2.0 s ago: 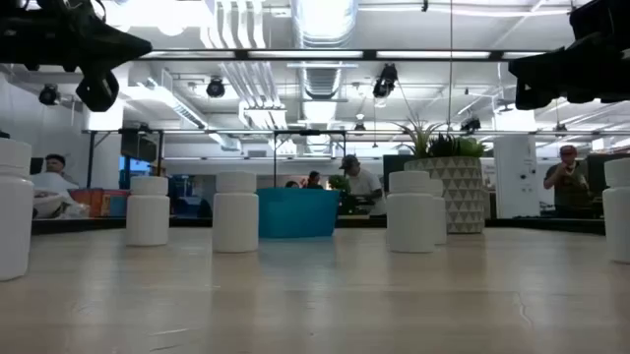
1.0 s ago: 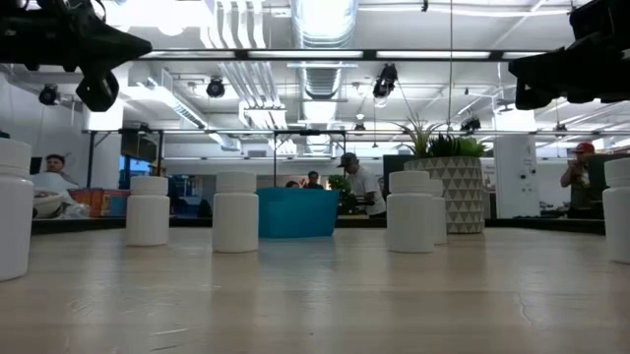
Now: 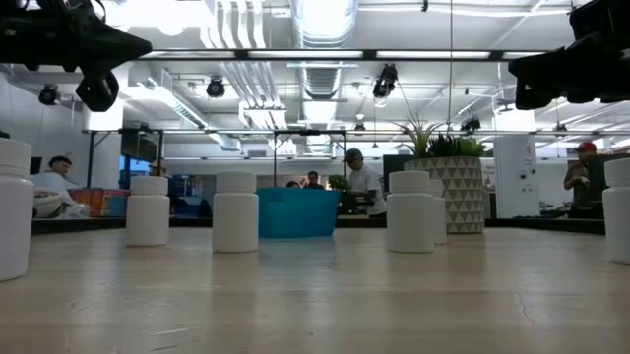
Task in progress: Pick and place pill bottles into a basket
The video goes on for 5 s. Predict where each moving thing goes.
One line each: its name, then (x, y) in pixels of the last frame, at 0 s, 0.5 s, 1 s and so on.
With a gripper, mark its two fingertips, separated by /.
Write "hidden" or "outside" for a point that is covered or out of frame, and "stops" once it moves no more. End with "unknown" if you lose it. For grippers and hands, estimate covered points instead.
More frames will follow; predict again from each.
robot's right gripper: (510, 67)/(510, 67) (507, 17)/(507, 17) (478, 15)/(478, 15) (421, 48)/(428, 65) (412, 95)/(433, 109) (413, 118)/(434, 128) (402, 116)/(423, 127) (420, 145)/(443, 150) (404, 170)/(439, 174) (412, 199)/(443, 199) (418, 201)/(437, 202)

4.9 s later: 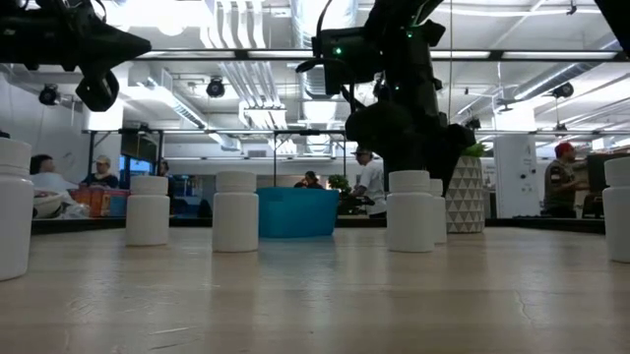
white pill bottle: (427, 211) (428, 211) (390, 156) (322, 95) (294, 99) (300, 139) (304, 171) (308, 187) (312, 192) (314, 194) hidden
robot's left gripper: (158, 61)/(158, 61) (158, 61)/(158, 61) (158, 61)/(158, 61) (158, 61)/(158, 61) (158, 61)/(158, 61) (157, 61)/(157, 61) (157, 68)/(157, 68) (160, 76)/(160, 76) (164, 88)/(164, 88) stops
robot's right gripper: (416, 201)/(439, 202) (420, 200)/(435, 201) (386, 140)/(402, 146) (315, 71)/(331, 85) (293, 83)/(307, 95) (300, 126)/(314, 133) (299, 169)/(313, 173) (301, 177)/(315, 181) (307, 186)/(321, 188) stops

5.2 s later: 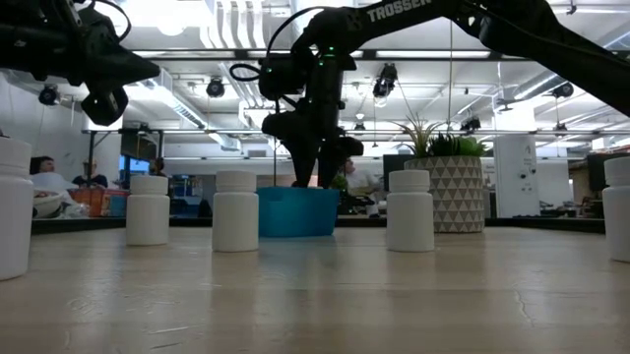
robot's left gripper: (163, 87)/(163, 87) (163, 88)/(163, 88) (163, 89)/(163, 89) (164, 88)/(164, 88) (164, 89)/(164, 89) (166, 99)/(166, 99) (166, 109)/(166, 106) (164, 99)/(158, 80) (143, 107)/(133, 75) (152, 130)/(137, 103) (188, 118)/(181, 91)
robot's right gripper: (305, 186)/(321, 190) (303, 177)/(320, 180) (296, 107)/(312, 113) (318, 0)/(324, 7) outside outside outside (421, 22)/(421, 22) (439, 18)/(439, 18) (448, 28)/(448, 29) (448, 26)/(448, 26)

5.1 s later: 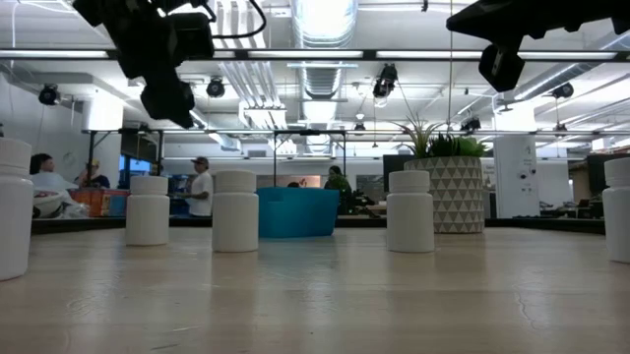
white pill bottle: (148, 210) (148, 210) (148, 210) (148, 210) (148, 210) (151, 210) (154, 189) (184, 122) (201, 88) (237, 92) (265, 128)
robot's left gripper: (188, 126)/(179, 101) (161, 159)/(139, 144) (158, 182)/(134, 171) (163, 185)/(136, 176) (161, 196)/(135, 188) (161, 192)/(145, 188) (165, 171)/(150, 165) (190, 109)/(178, 100) (207, 69)/(198, 60) (236, 84)/(231, 79) (264, 114)/(262, 113)

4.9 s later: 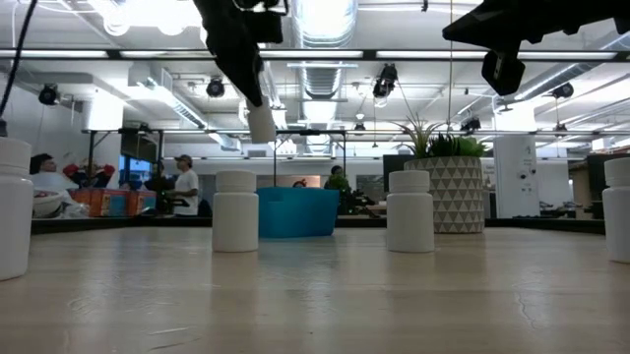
white pill bottle: (261, 120) (278, 155) (283, 180) (283, 195) hidden hidden hidden hidden hidden hidden hidden
robot's left gripper: (260, 107)/(257, 105) (283, 139)/(281, 139) (285, 167)/(283, 168) (289, 178)/(287, 179) (286, 190)/(284, 191) (287, 189)/(285, 189) (285, 188)/(283, 188) (285, 162)/(283, 160) (261, 92)/(259, 84) (228, 38)/(222, 18) (173, 19)/outside

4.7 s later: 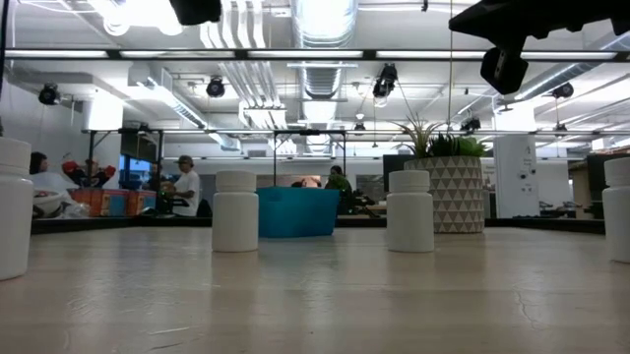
white pill bottle: (235, 211) (235, 211) (235, 211) (235, 211) (235, 211) (235, 211) (235, 211) (236, 206) (240, 176) (243, 147) (244, 97)
robot's left gripper: (214, 21)/outside (155, 29)/outside (194, 87)/(184, 79) (242, 115)/(231, 106) (241, 144)/(226, 136) (247, 172)/(231, 166) (248, 189)/(231, 185) (246, 189)/(231, 185) (244, 188)/(233, 185) (250, 131)/(243, 118) (242, 74)/(242, 58)

